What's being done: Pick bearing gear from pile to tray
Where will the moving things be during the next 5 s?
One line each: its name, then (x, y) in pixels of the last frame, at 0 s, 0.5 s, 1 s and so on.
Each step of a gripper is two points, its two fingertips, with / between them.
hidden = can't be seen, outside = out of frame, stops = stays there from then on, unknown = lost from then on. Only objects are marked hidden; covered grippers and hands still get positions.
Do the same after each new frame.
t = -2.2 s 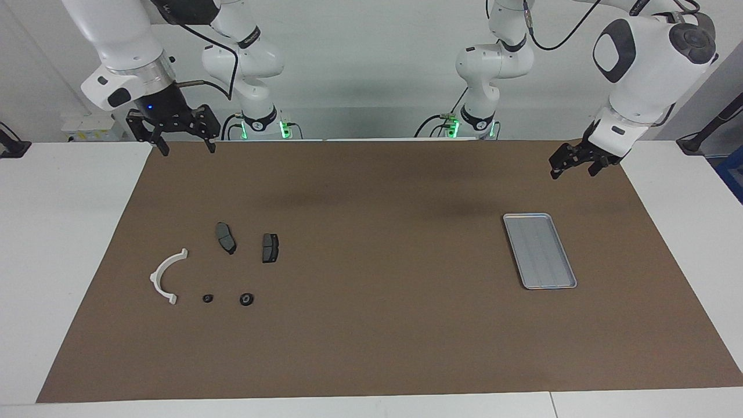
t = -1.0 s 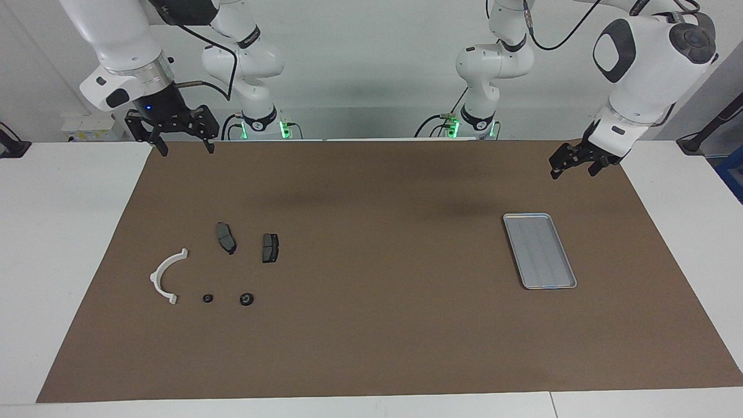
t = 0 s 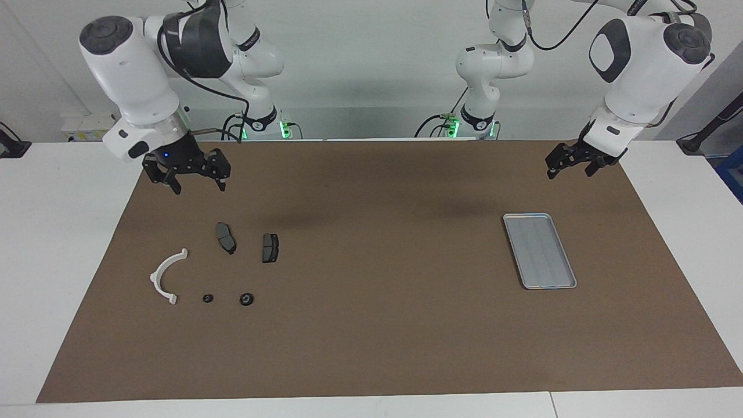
larger black bearing gear: (246, 300) (246, 300) (246, 300) (246, 300) (246, 300) (246, 300) (246, 300) (246, 300) (247, 292) (271, 253) (338, 204)
robot's left gripper: (552, 176)/(588, 173) (552, 176)/(587, 173) (550, 176)/(585, 173) (549, 183)/(580, 174) (531, 186)/(559, 174) (534, 186)/(561, 173) (532, 187)/(559, 173) stops
robot's right gripper: (180, 191)/(222, 189) (206, 248)/(243, 246) (221, 279)/(256, 276) (226, 289)/(260, 288) (226, 297)/(260, 297) (227, 300)/(261, 301) (233, 302)/(255, 303) (237, 303)/(250, 303) (237, 298)/(249, 298) (250, 261)/(264, 261) (333, 196)/(346, 200)

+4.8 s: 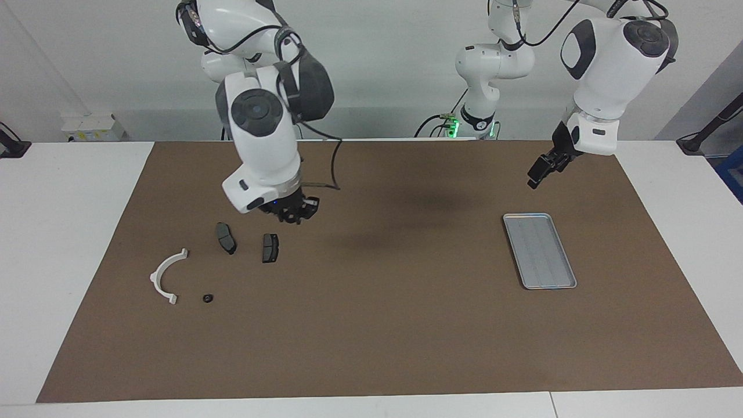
larger black bearing gear: (296, 219) (391, 187) (415, 212) (421, 234) (416, 241) stops
robot's left gripper: (534, 186)/(558, 170) (528, 186)/(551, 170) (529, 186)/(553, 170) (522, 194)/(544, 177) (516, 199)/(537, 182) (512, 199)/(534, 182) (465, 218)/(487, 200) (407, 241)/(430, 224) (401, 247)/(422, 232) stops
robot's right gripper: (284, 219)/(298, 221) (380, 182)/(392, 188) (407, 208)/(418, 214) (413, 234)/(423, 240) (410, 240)/(420, 245) (387, 231)/(409, 245) (298, 229)/(335, 237) (219, 270)/(256, 269) (196, 274)/(231, 276) (190, 291)/(225, 293) (194, 298)/(226, 299)

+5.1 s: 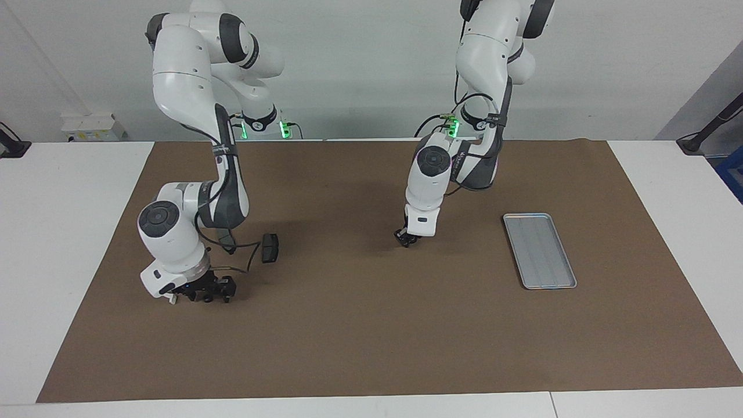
larger black bearing gear: (411, 238) (426, 240) (510, 231) (544, 229) (531, 231) stops
smaller black bearing gear: (208, 298) (208, 298) (208, 298) (208, 295) (212, 285) (266, 216) (361, 196) (403, 208) (414, 231) (412, 242) (411, 241)
robot's left gripper: (406, 247)/(418, 237) (427, 245)/(435, 239) (520, 233)/(531, 231) (539, 233)/(550, 233) (530, 233)/(541, 233) (526, 235)/(536, 234) (524, 235)/(549, 234) (530, 240)/(560, 237) (523, 241)/(553, 238) (514, 243)/(542, 237) (490, 246)/(515, 233)
robot's right gripper: (194, 298)/(225, 300) (192, 299)/(217, 301) (195, 300)/(216, 302) (202, 301)/(211, 302) (205, 288)/(214, 288) (256, 216)/(265, 217) (362, 186)/(370, 190) (396, 206)/(402, 211) (408, 234)/(414, 238) (407, 242)/(414, 246) (365, 230)/(393, 247)

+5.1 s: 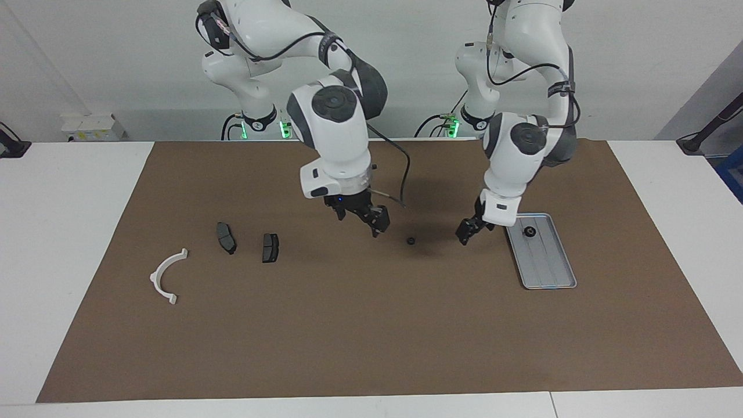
smaller black bearing gear: (411, 240) (411, 240) (411, 240) (411, 240) (428, 244) (461, 247) (543, 253) (541, 258) stops
robot's left gripper: (465, 244)/(489, 230) (398, 242)/(421, 230) (402, 245)/(417, 236) (403, 247)/(418, 238) (408, 245)/(414, 241) (467, 254)/(473, 250) (545, 254)/(553, 253) (541, 259)/(548, 259) (539, 260)/(547, 260) (531, 258)/(550, 258) (550, 204)/(582, 205)
robot's right gripper: (343, 219)/(374, 234) (222, 210)/(264, 208) (187, 201)/(231, 195) (171, 144)/(215, 140) (164, 138)/(207, 136) (170, 138)/(212, 137) stops

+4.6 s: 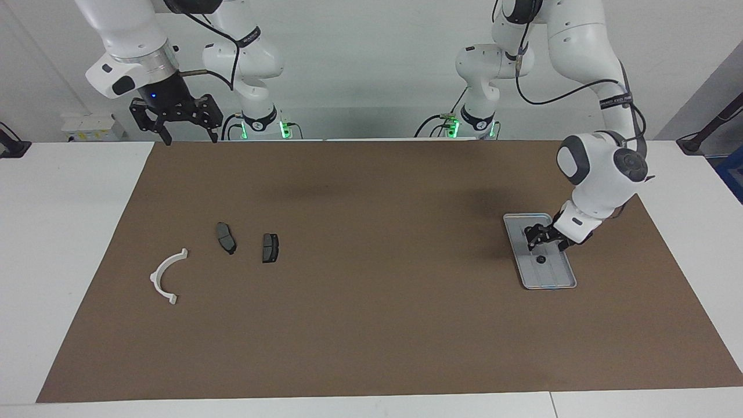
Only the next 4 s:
robot's left gripper: (533, 249)/(560, 249) (555, 193)/(588, 193) (564, 186)/(597, 185) (568, 186)/(603, 185) (571, 186)/(606, 184) (569, 182)/(604, 180) (562, 175)/(597, 173) stops

